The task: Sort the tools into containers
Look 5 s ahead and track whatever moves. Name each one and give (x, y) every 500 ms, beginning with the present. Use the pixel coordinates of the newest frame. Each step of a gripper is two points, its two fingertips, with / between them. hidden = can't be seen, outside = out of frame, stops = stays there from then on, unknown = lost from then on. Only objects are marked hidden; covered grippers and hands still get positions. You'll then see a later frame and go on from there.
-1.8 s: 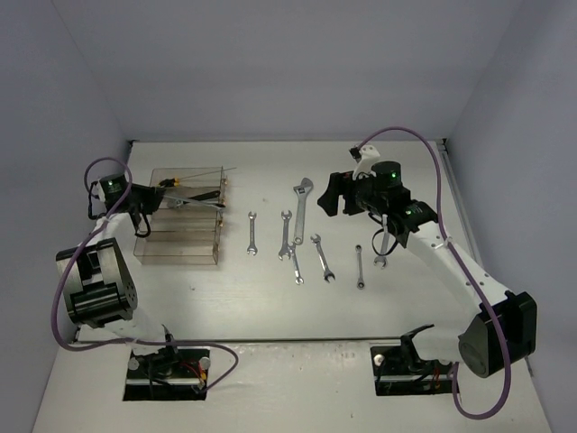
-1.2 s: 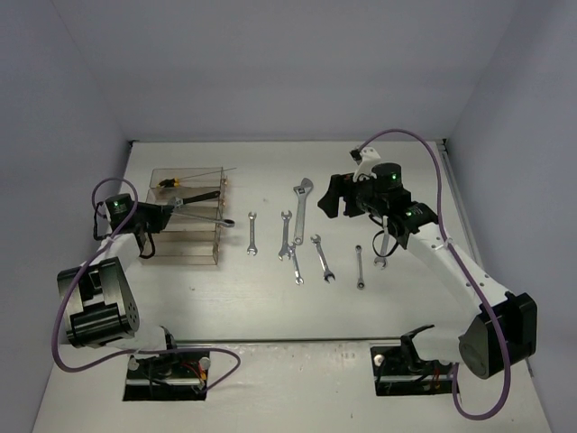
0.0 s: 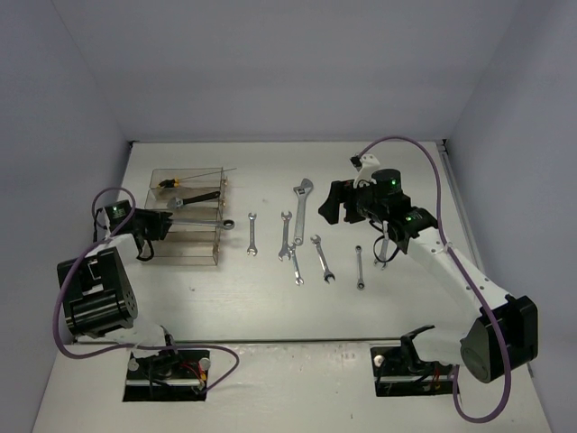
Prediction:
long ring wrench: (198, 223) (195, 221) (192, 222) (192, 222) (192, 222) (192, 222) (186, 224) (181, 226) (181, 226) (181, 226) hidden
robot's left gripper: (169, 223)/(170, 213) (165, 222)/(165, 203) (157, 228)/(160, 203) (181, 206)/(199, 188) (232, 208)/(255, 202) (231, 213)/(254, 207) (215, 214)/(238, 207) (218, 197)/(240, 190) (217, 199)/(241, 193) (202, 224)/(228, 220) (202, 228)/(228, 224)
robot's right gripper: (320, 210)/(343, 204) (320, 210)/(343, 205) (315, 212)/(339, 211) (308, 206)/(333, 206) (310, 211)/(334, 212) (312, 214)/(337, 215) (312, 214)/(337, 215) (312, 213)/(336, 214) (304, 201)/(326, 201) (294, 203)/(314, 203) (300, 200)/(305, 200)

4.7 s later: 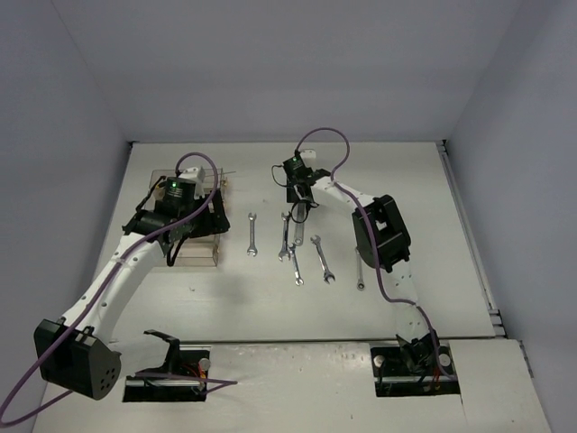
silver adjustable wrench: (301, 209) (306, 217) (316, 242) (309, 246) (301, 243) (297, 245) (297, 245) (292, 246) (265, 227) (237, 209) (207, 197)
robot's left gripper: (202, 228)/(227, 223) (212, 229)/(237, 226) (239, 224)/(261, 217) (256, 222)/(276, 213) (268, 224)/(287, 215) (276, 222)/(291, 214) (284, 218)/(287, 216) (284, 221)/(287, 219) (261, 204)/(264, 201) (227, 198)/(229, 195) (177, 189)/(178, 185)
robot's right gripper: (297, 199)/(311, 199) (303, 209)/(309, 208) (309, 230)/(316, 228) (302, 233)/(308, 232) (292, 229)/(298, 227) (288, 232)/(294, 230) (286, 228)/(290, 227) (286, 219)/(292, 217) (323, 189)/(332, 186) (324, 202)/(333, 200) (325, 208)/(333, 206)

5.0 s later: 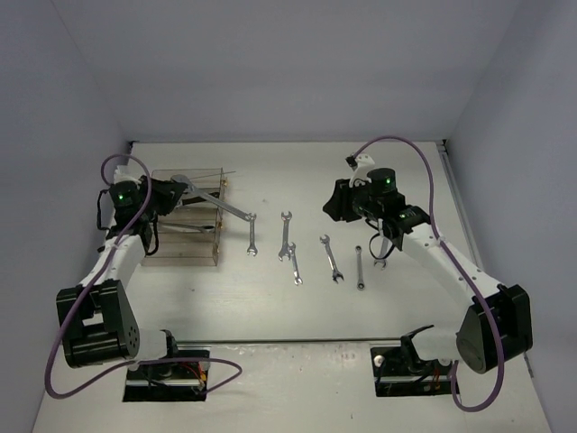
silver adjustable wrench: (208, 197) (194, 200) (190, 201) (188, 205) stops
short ring wrench: (360, 267) (360, 267) (360, 267) (360, 267) (360, 267) (360, 267) (360, 267) (360, 267) (359, 266) (358, 264) (327, 233)
robot's left gripper: (182, 187)/(183, 183) (165, 197)/(165, 193) (164, 197)/(164, 193) (161, 205)/(160, 197) (157, 196)/(155, 177) (180, 181)/(197, 166) (247, 219)/(271, 219) (252, 223)/(276, 223) (250, 225)/(274, 225) (253, 225)/(277, 225) (285, 218)/(305, 217)
robot's right gripper: (324, 207)/(333, 205) (326, 211)/(334, 209) (326, 211)/(335, 209) (325, 213)/(336, 211) (324, 214)/(337, 211) (328, 222)/(342, 221) (348, 226)/(362, 228) (359, 265)/(373, 268) (355, 264)/(366, 265) (356, 262)/(359, 262) (326, 231)/(329, 230)

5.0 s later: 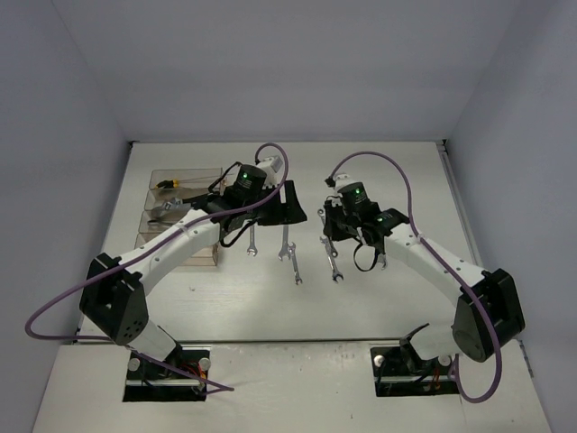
short ring wrench: (327, 233) (314, 231) (310, 229) (233, 212) (188, 216) (191, 226) stops
robot's left gripper: (285, 218)/(305, 216) (293, 216)/(312, 213) (306, 208)/(308, 207) (224, 199)/(226, 197) (165, 205)/(166, 203) (163, 227)/(171, 209) (218, 218)/(238, 211) (250, 226)/(267, 226) (244, 232)/(256, 231) (251, 234)/(254, 234) (241, 222)/(245, 221)
robot's right gripper: (325, 231)/(329, 230) (308, 229)/(311, 228) (306, 227)/(309, 226) (294, 228)/(315, 218) (298, 226)/(320, 216) (305, 232)/(329, 225) (321, 224)/(346, 222) (328, 231)/(354, 230) stops

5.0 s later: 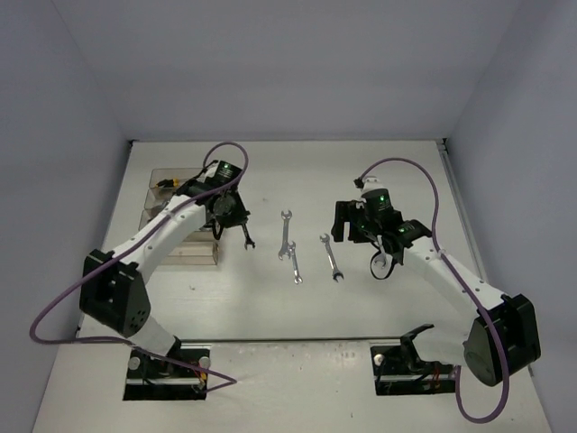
medium open-end wrench: (244, 226) (190, 235) (179, 248) (184, 257) stops
large open-end wrench: (285, 235) (285, 235) (285, 235) (285, 235) (285, 235) (285, 235) (285, 235) (283, 235) (252, 234) (221, 233) (191, 235)
robot's left gripper: (238, 223)/(242, 221) (181, 235)/(183, 231) (170, 250)/(172, 240) (174, 234)/(187, 211) (260, 207)/(283, 204) (272, 227)/(290, 229) (278, 234)/(291, 236) (281, 237)/(285, 237) (260, 235)/(264, 235) (231, 237)/(235, 235) (182, 238)/(185, 234)

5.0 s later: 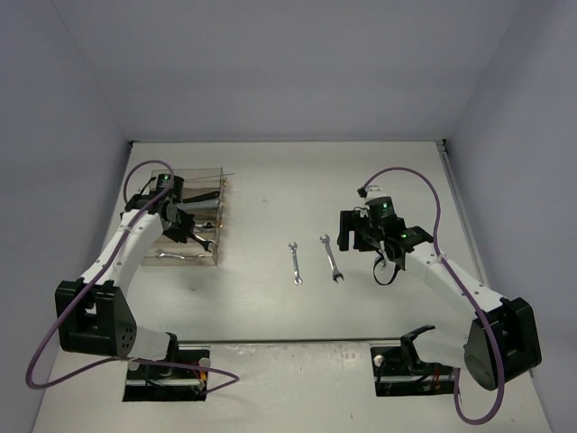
large open-end wrench: (191, 235) (187, 246) (184, 256) stops
thin open-end wrench: (296, 263) (296, 263) (296, 263) (296, 263) (296, 263) (296, 263) (284, 257) (262, 244) (206, 237) (181, 246) (184, 252)
robot's left gripper: (186, 236)/(189, 232) (171, 245)/(172, 241) (170, 252)/(174, 236) (244, 222)/(260, 216) (284, 259)/(300, 259) (288, 265)/(300, 265) (290, 265)/(293, 265) (263, 233)/(266, 232) (191, 235)/(193, 232) (177, 250)/(179, 246) (176, 252)/(181, 239)
robot's right gripper: (339, 241)/(364, 239) (339, 242)/(364, 240) (339, 242)/(364, 240) (342, 236)/(368, 235) (346, 239)/(372, 240) (346, 243)/(372, 244) (346, 245)/(371, 246) (345, 246)/(370, 247) (343, 245)/(368, 246) (342, 246)/(367, 247) (338, 252)/(363, 252)

